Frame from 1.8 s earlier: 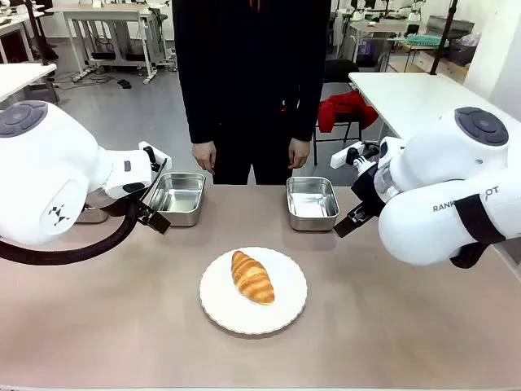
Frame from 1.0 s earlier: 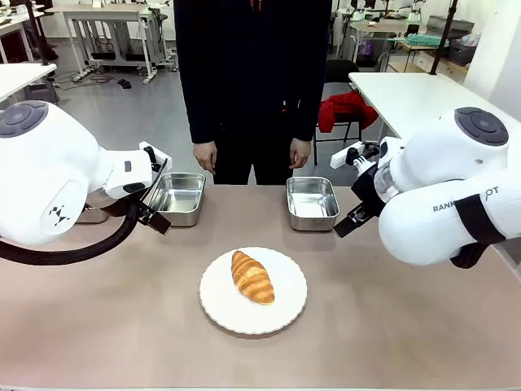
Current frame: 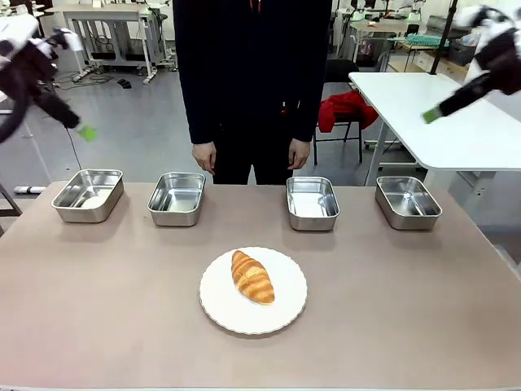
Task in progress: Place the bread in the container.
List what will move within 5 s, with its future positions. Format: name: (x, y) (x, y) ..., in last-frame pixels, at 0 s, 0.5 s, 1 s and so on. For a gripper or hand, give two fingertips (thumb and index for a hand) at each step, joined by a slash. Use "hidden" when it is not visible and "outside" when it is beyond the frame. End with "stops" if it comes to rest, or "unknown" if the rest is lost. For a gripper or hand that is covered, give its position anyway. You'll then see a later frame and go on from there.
robot's left gripper: (98, 139)/(84, 126) (67, 139)/(66, 124) (59, 135)/(57, 122) (1, 125)/(1, 113) outside outside outside outside stops
robot's right gripper: (440, 108)/(417, 121) (469, 115)/(450, 127) (478, 118)/(462, 129) (512, 133)/(504, 142) (510, 137)/(502, 147) (515, 135)/(506, 145) outside/(513, 133) stops

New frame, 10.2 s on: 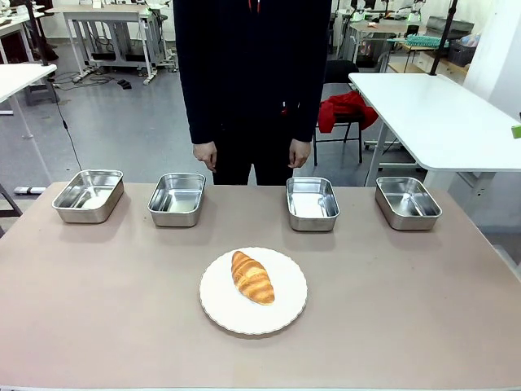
hand on the left: (214, 166)/(215, 172) (213, 167)/(214, 173) (214, 167)/(214, 172) (213, 166)/(214, 171) (203, 167)/(199, 171) (163, 165)/(145, 168) (125, 163)/(98, 167) stops
hand on the right: (291, 162)/(289, 167) (291, 162)/(289, 168) (291, 162)/(289, 167) (291, 162)/(289, 167) (291, 162)/(289, 167) (292, 163)/(290, 168) (299, 163)/(296, 168) (310, 162)/(308, 167) (317, 160)/(315, 165) (313, 162)/(311, 167) (294, 169)/(291, 173)
robot's left gripper: outside outside outside outside outside outside outside outside outside outside (65, 102)/(46, 99)

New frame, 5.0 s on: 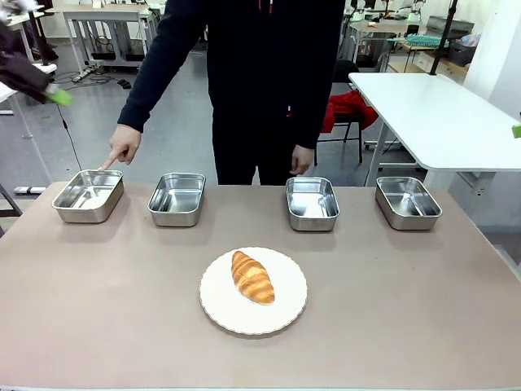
robot's left gripper: (65, 102)/(46, 99) (187, 160)/(154, 157) (216, 191)/(181, 188) (218, 195)/(182, 193) (258, 241)/(213, 245) (275, 259)/(233, 274) (277, 268)/(237, 284) (271, 274)/(232, 288) (269, 277)/(233, 289) (263, 283)/(244, 289) (265, 281)/(241, 289)

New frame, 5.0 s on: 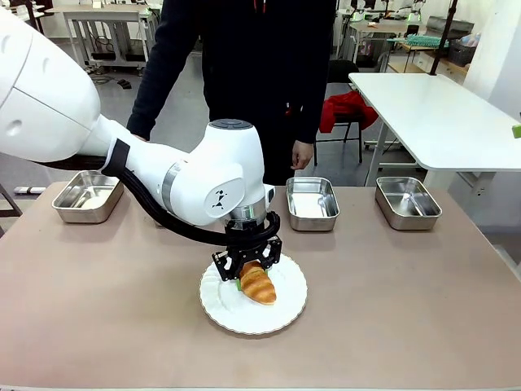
croissant bread: (256, 280) (232, 244) (146, 196) (138, 194) (113, 189) (75, 182) (82, 182) (79, 182) (87, 191) (92, 196) (92, 196)
hand on the left: (127, 168)/(100, 170) (128, 168)/(99, 169) (128, 168)/(99, 170) (128, 168)/(99, 170) (128, 168)/(100, 170) (129, 168)/(100, 170) (129, 168)/(101, 170) (129, 168)/(101, 170) (128, 168)/(100, 170) (142, 167)/(120, 170) (178, 166)/(170, 170)
robot's left gripper: (265, 281)/(241, 289) (247, 251)/(222, 256) (161, 199)/(136, 200) (152, 196)/(129, 195) (124, 188)/(101, 186) (92, 186)/(73, 182) (98, 185)/(82, 181) (96, 184)/(75, 179) (99, 182)/(73, 175) stops

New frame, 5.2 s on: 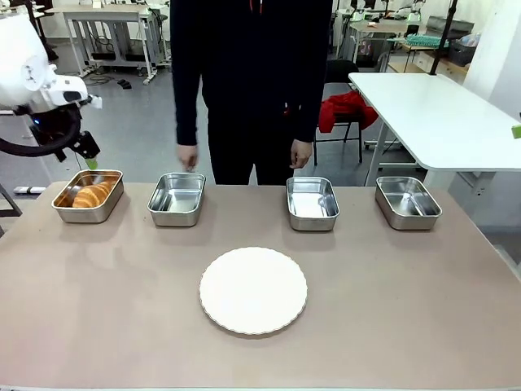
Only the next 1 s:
hand on the left: (193, 165)/(190, 170) (211, 164)/(207, 167) (214, 167)/(210, 169)
robot's left gripper: (91, 167)/(63, 159) (73, 178)/(39, 167) (65, 195)/(25, 184)

